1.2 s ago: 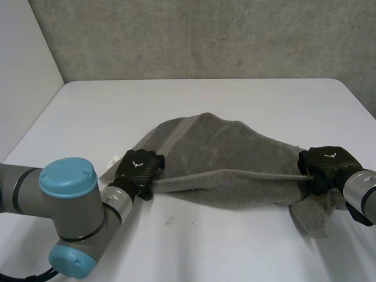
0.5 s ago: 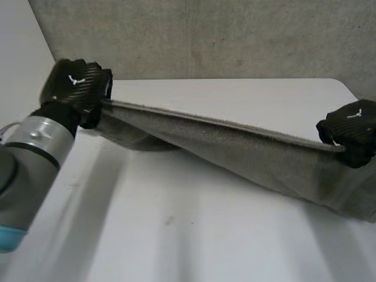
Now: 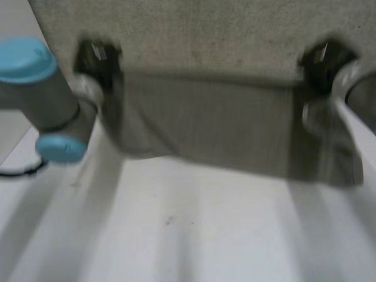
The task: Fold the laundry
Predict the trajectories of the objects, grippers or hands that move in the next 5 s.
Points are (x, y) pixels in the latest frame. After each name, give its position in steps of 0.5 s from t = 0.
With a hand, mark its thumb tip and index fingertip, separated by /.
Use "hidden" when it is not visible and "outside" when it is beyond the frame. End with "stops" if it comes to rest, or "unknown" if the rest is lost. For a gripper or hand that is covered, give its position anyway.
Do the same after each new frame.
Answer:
gray towel: (228, 126) (219, 132) (209, 138) (206, 143) (206, 150) (206, 156) (206, 158) (207, 160) (214, 161) (250, 164) (226, 162)
left robot hand: (116, 83)/(119, 69) (109, 112)/(111, 98) (102, 140)/(104, 127) (102, 146)/(104, 134) (107, 137)/(110, 125) (112, 128)/(115, 117) (116, 123)/(119, 106) (111, 140)/(115, 98) (106, 164)/(109, 109) (106, 167)/(109, 111) (105, 165)/(108, 107)
right robot hand: (307, 89)/(301, 74) (301, 127)/(297, 108) (295, 164)/(292, 142) (291, 169)/(288, 148) (288, 153)/(284, 136) (284, 136)/(280, 124) (290, 120)/(286, 104) (310, 135)/(303, 108) (325, 175)/(317, 151) (375, 156)/(371, 133) (220, 125)/(207, 106)

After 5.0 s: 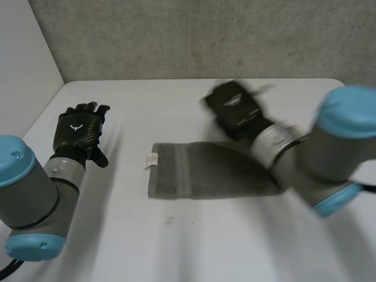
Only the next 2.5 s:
gray towel: (226, 162) (204, 168) (204, 168) (180, 173) stops
left robot hand: (105, 165)/(108, 107) (106, 166)/(109, 109) (108, 170)/(112, 113) (109, 166)/(113, 107) (172, 187)/(182, 135) (153, 160)/(160, 100)
right robot hand: (220, 125)/(207, 106) (205, 173)/(178, 126) (270, 178)/(264, 165) (165, 200)/(147, 160) (209, 175)/(199, 126) (233, 143)/(223, 93)

